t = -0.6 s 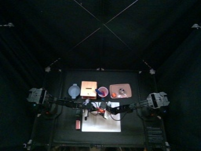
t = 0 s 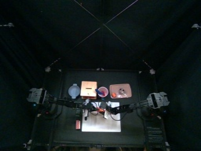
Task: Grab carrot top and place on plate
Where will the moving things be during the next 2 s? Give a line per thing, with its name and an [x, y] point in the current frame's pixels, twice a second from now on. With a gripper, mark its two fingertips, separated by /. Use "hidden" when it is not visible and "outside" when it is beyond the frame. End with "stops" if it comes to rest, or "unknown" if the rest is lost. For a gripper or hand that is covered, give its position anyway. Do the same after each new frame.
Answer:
green carrot top: [97, 110] [97, 109] [102, 105] [117, 95] [126, 87]
right gripper: [97, 110]/[98, 108] [97, 110]/[98, 108] [102, 106]/[103, 105] [118, 96]/[119, 95] [126, 89]/[128, 88]

